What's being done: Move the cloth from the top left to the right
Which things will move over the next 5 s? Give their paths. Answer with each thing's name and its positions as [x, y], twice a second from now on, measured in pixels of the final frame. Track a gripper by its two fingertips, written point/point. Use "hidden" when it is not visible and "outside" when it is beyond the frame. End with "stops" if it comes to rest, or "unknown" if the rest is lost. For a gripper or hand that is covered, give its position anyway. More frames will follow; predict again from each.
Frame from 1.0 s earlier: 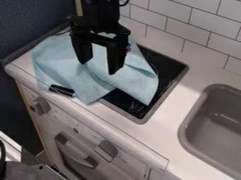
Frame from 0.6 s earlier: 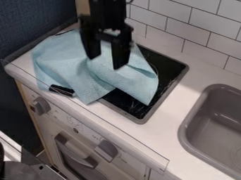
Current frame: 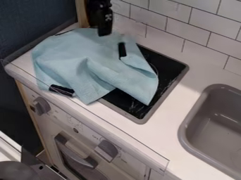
light blue cloth: [94, 65] [94, 65] [94, 65] [94, 64] [93, 62] [93, 59] [99, 70] [103, 79] [107, 79] [110, 79] [111, 79]
black robot gripper: [95, 26]/[105, 35] [93, 28]/[99, 37] [90, 30]/[95, 38] [90, 30]/[93, 36] [89, 27]/[91, 29] [85, 25]/[87, 27] [90, 45]/[93, 47] [113, 72]/[118, 75] [118, 67]/[130, 73] [123, 62]/[141, 72] [113, 52]/[133, 62]

